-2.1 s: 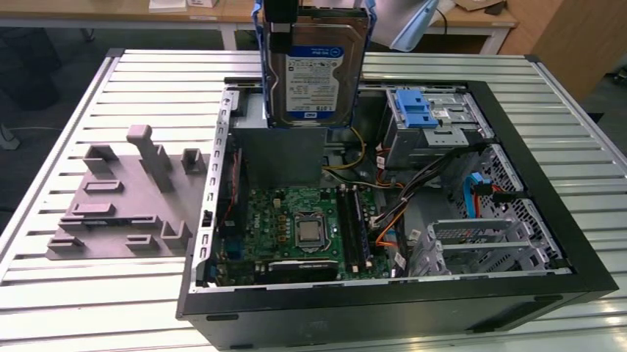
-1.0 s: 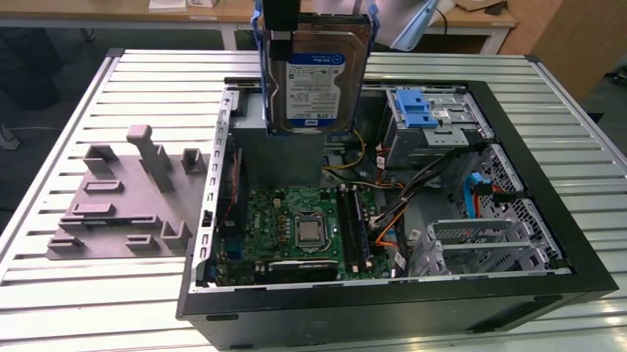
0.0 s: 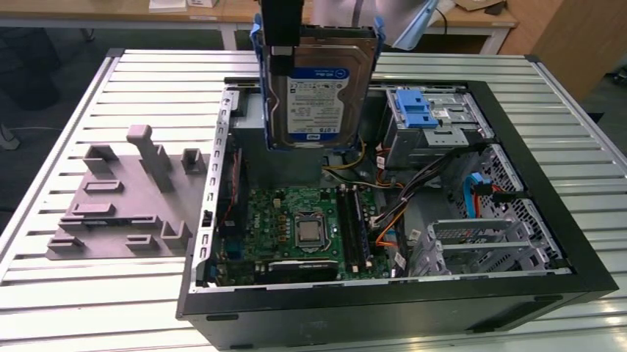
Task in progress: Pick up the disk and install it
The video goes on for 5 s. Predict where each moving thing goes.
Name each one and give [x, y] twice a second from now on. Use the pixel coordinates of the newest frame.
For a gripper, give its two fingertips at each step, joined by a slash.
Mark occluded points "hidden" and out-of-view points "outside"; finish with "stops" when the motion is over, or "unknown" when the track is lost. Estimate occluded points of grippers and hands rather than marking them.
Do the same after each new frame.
hard drive in blue caddy: [317, 87] [325, 89] [326, 89] [326, 89] [327, 90] [328, 94] [331, 98] [338, 101] [344, 105] [347, 116] [353, 124]
black two-finger gripper: [282, 72]/[283, 63] [291, 73]/[292, 63] [293, 73]/[294, 64] [293, 73]/[294, 64] [293, 74]/[294, 64] [293, 79]/[294, 69] [296, 84]/[297, 75] [304, 87]/[305, 77] [310, 91]/[311, 81] [311, 104]/[312, 94] [317, 113]/[318, 102]

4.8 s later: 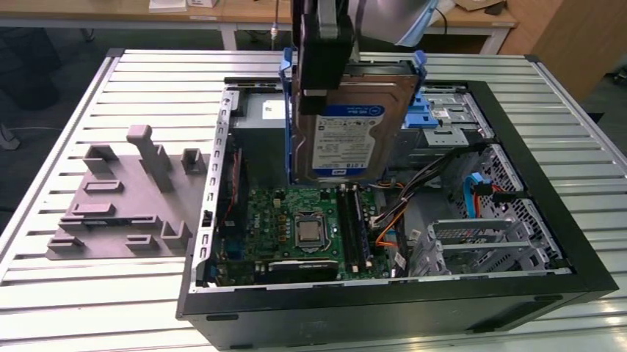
hard drive in blue caddy: [349, 123] [358, 125] [367, 127] [371, 130] [373, 138] [377, 145] [382, 152] [396, 153] [407, 156] [413, 160] [420, 165]
black two-finger gripper: [312, 112]/[313, 102] [323, 114]/[324, 103] [334, 116]/[334, 105] [337, 119]/[337, 109] [338, 128]/[338, 118] [342, 137]/[342, 126] [346, 146]/[346, 134] [361, 148]/[361, 136] [373, 151]/[373, 139] [380, 155]/[380, 144] [387, 160]/[386, 149]

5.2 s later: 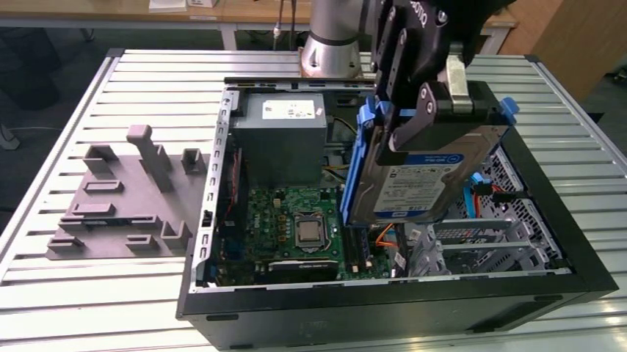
hard drive in blue caddy: [422, 166] [425, 167] [428, 168] [431, 169] [434, 173] [440, 176] [451, 178] [457, 178] [461, 178] [469, 178] [474, 179]
black two-finger gripper: [390, 162]/[389, 151] [394, 163]/[393, 152] [397, 164]/[396, 153] [401, 165]/[400, 154] [404, 170]/[403, 158] [412, 173]/[411, 162] [425, 174]/[423, 162] [432, 174]/[430, 162] [436, 174]/[434, 162] [445, 174]/[443, 162] [450, 175]/[448, 164]

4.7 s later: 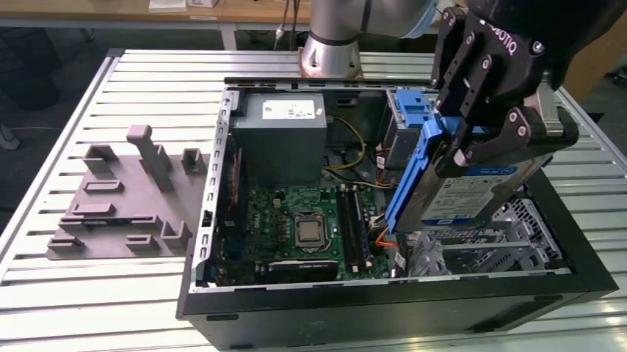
hard drive in blue caddy: [472, 178] [475, 179] [481, 180] [488, 181] [496, 183] [501, 185] [506, 188] [510, 189] [514, 190] [518, 190] [521, 191]
black two-finger gripper: [449, 174]/[447, 162] [452, 176]/[450, 164] [459, 177]/[456, 166] [468, 178]/[465, 167] [476, 180]/[473, 168] [483, 183]/[480, 172] [490, 185]/[487, 174] [495, 186]/[492, 175] [500, 187]/[497, 175] [505, 187]/[502, 176] [510, 188]/[507, 176]

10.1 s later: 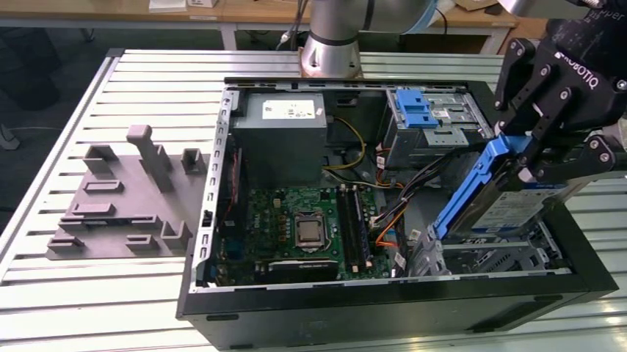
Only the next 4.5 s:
hard drive in blue caddy: [519, 192] [519, 192] [518, 192] [516, 194] [514, 195] [513, 196] [484, 232] [470, 249] stops
black two-finger gripper: [510, 189]/[507, 177] [510, 189]/[507, 178] [509, 190]/[506, 179] [507, 192]/[504, 181] [505, 194]/[502, 183] [503, 196]/[500, 184] [503, 199]/[491, 173] [498, 202]/[486, 177] [491, 203]/[484, 190] [488, 203]/[483, 194]

